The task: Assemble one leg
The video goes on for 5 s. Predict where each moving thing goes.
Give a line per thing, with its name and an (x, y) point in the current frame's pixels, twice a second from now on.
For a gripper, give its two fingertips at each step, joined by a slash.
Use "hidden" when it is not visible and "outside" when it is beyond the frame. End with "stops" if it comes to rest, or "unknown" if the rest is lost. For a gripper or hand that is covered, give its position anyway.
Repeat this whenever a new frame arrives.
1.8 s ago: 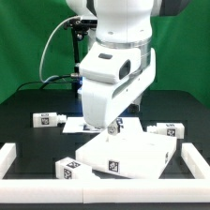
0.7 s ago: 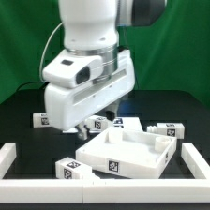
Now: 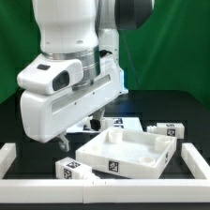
white table leg: (76, 171) (76, 171) (76, 171) (76, 171) (58, 151) (40, 131) (37, 126) (45, 135) (47, 139) stops
gripper: (69, 148)/(93, 131) (55, 172)/(79, 157) (59, 176)/(83, 161) (58, 179)/(83, 164) (65, 174)/(75, 168) (26, 136)/(38, 131) (24, 126)/(36, 122) (35, 133)/(46, 130) (37, 138)/(48, 135) (40, 122)/(70, 119) (65, 124)/(97, 123)

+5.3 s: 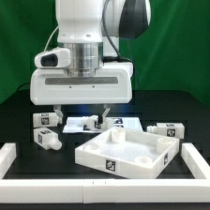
white square tabletop: (128, 153) (128, 153) (128, 153) (128, 153) (129, 151) (138, 154) (149, 157) (151, 160) (153, 164) stops
white table leg: (167, 131) (167, 131) (167, 131) (167, 131) (164, 125) (154, 103) hidden hidden hidden hidden (150, 101)
gripper: (66, 125)/(97, 124) (78, 128)/(109, 128) (79, 138)/(109, 139) (81, 144)/(106, 146) (92, 145)/(95, 145) (95, 150)/(97, 150) (104, 154)/(107, 154) (105, 160)/(108, 160) (106, 167)/(109, 167) (99, 166)/(116, 166) (93, 124)/(128, 123)

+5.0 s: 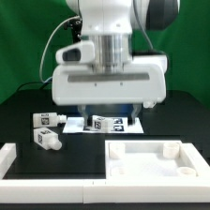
gripper: (93, 124)/(128, 123) (96, 120)/(131, 119) (94, 104)/(127, 102) (95, 106)/(128, 105) (95, 109)/(124, 106) (97, 116)/(122, 112) (103, 118)/(124, 113) (114, 116)/(136, 112) (105, 118)/(125, 112) (103, 120)/(121, 110) (99, 124)/(115, 113)

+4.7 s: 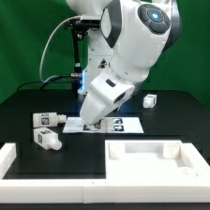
white table leg: (98, 123) (98, 123) (98, 123) (98, 123) (103, 121) (114, 114) (125, 108) (140, 101) (153, 95) (165, 97) (177, 103)
gripper: (97, 123)/(113, 112) (103, 125)/(119, 115) (101, 124)/(117, 114) (101, 126)/(116, 116) (101, 127)/(112, 120) (110, 120)/(117, 116) (135, 101)/(144, 100) (136, 103)/(146, 103) (150, 86)/(164, 84) (148, 88)/(163, 86) (171, 84)/(188, 82)

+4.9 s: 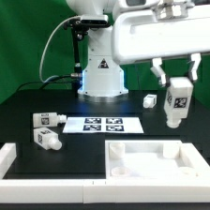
white table leg: (178, 101) (175, 110) (173, 118) (177, 124) (181, 129) (185, 134) (187, 143) (191, 148) (190, 150) (188, 150) (187, 149)
gripper: (167, 88)/(183, 86) (158, 86)/(174, 86) (165, 100)/(182, 99) (171, 100)/(189, 100) (164, 109)/(182, 108) (178, 118)/(194, 117) (178, 126)/(195, 125) (181, 133)/(197, 132) (181, 134)/(197, 133) (176, 136)/(202, 134) (175, 137)/outside

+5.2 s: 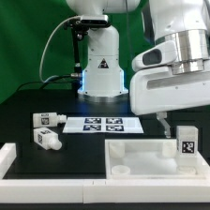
gripper: (175, 136)/outside (167, 137)/(205, 131) (173, 137)/(199, 132) (177, 135)/(195, 134) (184, 134)/(198, 136) (188, 134)/(198, 139) (173, 134)/(204, 139) (167, 137)/(206, 137) (164, 142)/(204, 139) (176, 141)/(193, 141) (180, 142)/(194, 145)

